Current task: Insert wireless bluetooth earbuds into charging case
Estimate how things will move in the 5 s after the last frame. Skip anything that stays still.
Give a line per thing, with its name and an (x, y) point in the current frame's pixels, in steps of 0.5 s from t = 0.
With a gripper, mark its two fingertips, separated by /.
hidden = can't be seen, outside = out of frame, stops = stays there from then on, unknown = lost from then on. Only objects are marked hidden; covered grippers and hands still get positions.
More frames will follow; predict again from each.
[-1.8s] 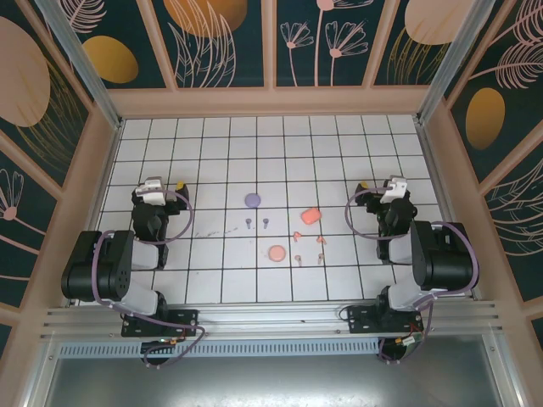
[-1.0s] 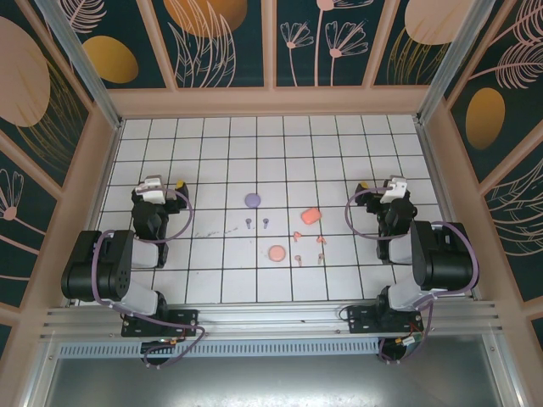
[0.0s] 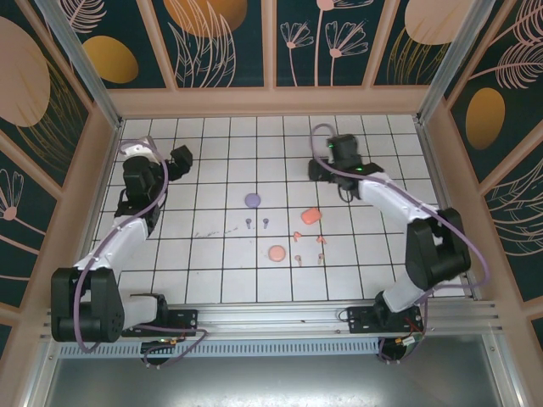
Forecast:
coral pink charging case: (311, 215) (311, 215) (311, 215) (311, 215) (311, 215) (294, 175) (286, 162) (282, 160) stops
robot's left gripper: (158, 157)/(183, 146) (191, 167)/(214, 159) (198, 169)/(221, 161) (199, 167)/(222, 159) (199, 165)/(222, 157) (223, 168)/(240, 158) (263, 175)/(274, 172) (276, 163)/(284, 161) (280, 160)/(286, 158) stops
robot's right gripper: (316, 167)/(341, 166) (304, 202)/(327, 195) (302, 217)/(323, 208) (301, 220)/(319, 211) (303, 216)/(318, 212) (289, 176)/(303, 181) (279, 151)/(289, 162) (278, 150)/(287, 162) stops

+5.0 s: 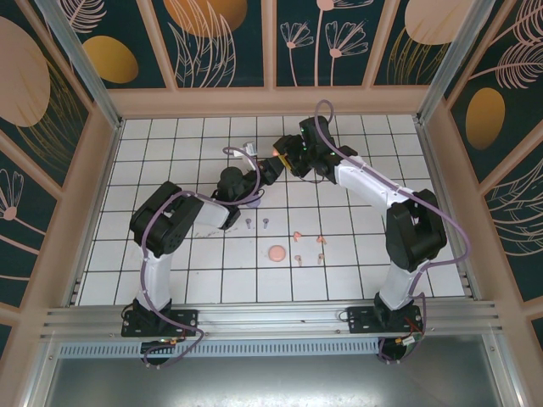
robot's left gripper: (282, 156)/(285, 155) (283, 156)/(285, 155) (281, 162)/(282, 162) (284, 168)/(285, 168) (283, 164)/(284, 165) (284, 162)/(285, 163) (286, 160)/(287, 161) (287, 163)/(288, 164) (287, 162)/(288, 163) (287, 159)/(288, 160) (287, 158)/(288, 159)
robot's right gripper: (276, 148)/(285, 160) (299, 130)/(313, 148) (303, 160)/(318, 162) (284, 167)/(297, 164) (300, 166)/(312, 166) (297, 165)/(306, 164) (292, 165)/(297, 164) (292, 160)/(297, 160) (292, 158)/(296, 158) (294, 163)/(298, 163) (292, 156)/(295, 156)

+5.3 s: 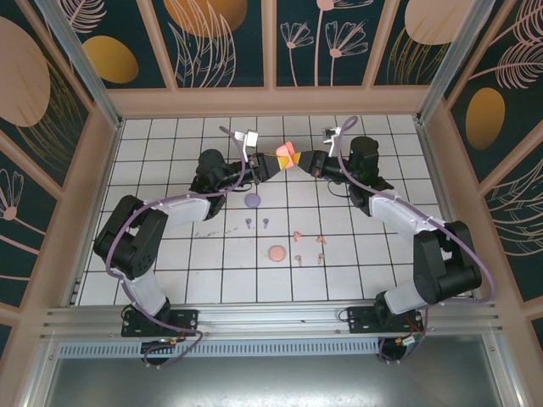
coral pink charging case: (286, 155) (292, 144) (287, 152) (281, 160) (277, 165) (273, 166) (265, 161) (236, 140) (219, 134) (221, 138) (225, 140)
robot's left gripper: (288, 158)/(289, 158) (276, 153)/(286, 158) (267, 142)/(275, 151) (268, 161)/(273, 168) (271, 163)/(275, 169) (272, 165)/(273, 167) (263, 161)/(265, 164) (235, 152)/(240, 156) (216, 135)/(222, 138) (221, 142)/(227, 144) (225, 144)/(231, 147)
robot's right gripper: (293, 156)/(294, 156) (300, 145)/(300, 145) (297, 155)/(297, 155) (287, 160)/(288, 160) (284, 159)/(284, 159) (283, 158)/(283, 158) (300, 163)/(312, 159) (292, 209)/(306, 210) (288, 227)/(302, 229) (291, 232)/(303, 234) (294, 233)/(302, 235)

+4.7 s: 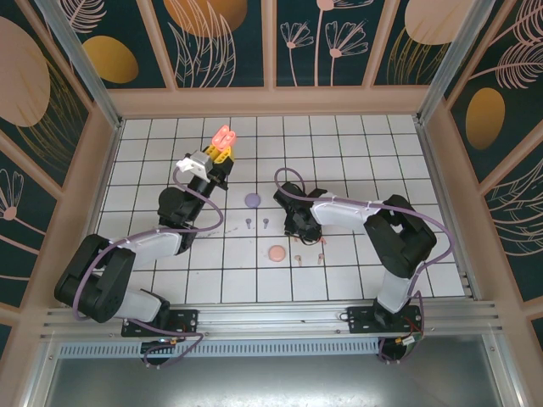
coral pink charging case: (224, 140) (226, 141) (233, 144) (245, 144) (257, 141) (260, 139) stops
robot's left gripper: (223, 143)/(229, 146) (226, 145)/(231, 147) (231, 147)/(236, 150) (247, 152)/(252, 156) (255, 144)/(261, 148) (261, 144)/(266, 148) stops
robot's right gripper: (292, 232)/(303, 234) (295, 233)/(302, 235) (293, 224)/(298, 225) (288, 147)/(293, 149) (273, 130)/(279, 130) (270, 132)/(275, 131) (265, 131)/(269, 130) stops

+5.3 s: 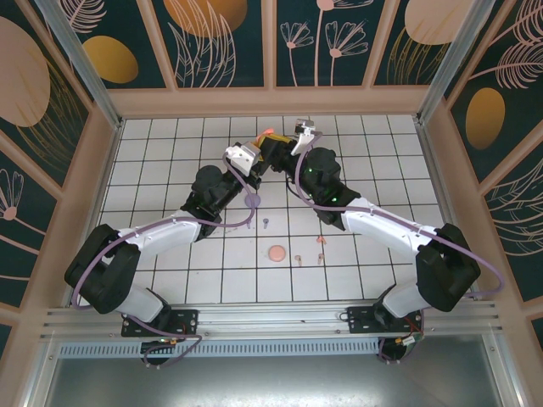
coral pink charging case: (265, 140) (265, 139) (261, 140) (257, 143) (255, 145) stops
robot's left gripper: (264, 144)/(269, 148) (264, 144)/(269, 148) (260, 141)/(266, 144) (253, 147)/(259, 150) (252, 149)/(258, 153) stops
robot's right gripper: (264, 135)/(272, 135) (261, 133)/(275, 133) (301, 145)/(318, 149) (311, 220)/(330, 223) (311, 234)/(329, 237) (298, 237)/(314, 240) (305, 230)/(322, 234) (302, 232)/(315, 235) (305, 234)/(312, 236) (298, 227)/(305, 226) (290, 229)/(301, 224)

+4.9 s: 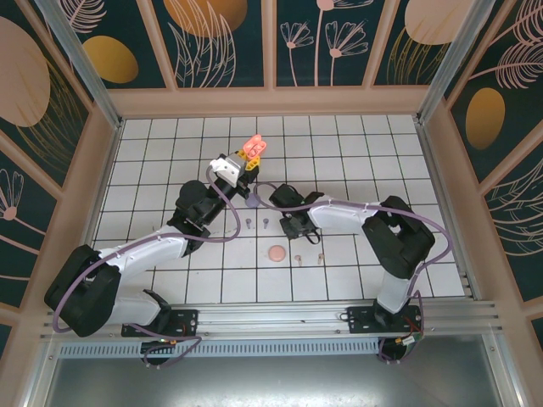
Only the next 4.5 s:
coral pink earbud: hidden (303, 232) hidden (304, 223) (303, 221) (303, 221) (303, 221) hidden hidden hidden
robot's right gripper: (291, 230)/(301, 225) (299, 218)/(310, 218) (295, 238)/(305, 240) (294, 221)/(302, 222) (299, 217)/(310, 220) (291, 206)/(301, 207) (286, 214)/(296, 214) (286, 222)/(296, 221) (290, 231)/(299, 230) (285, 218)/(295, 217)

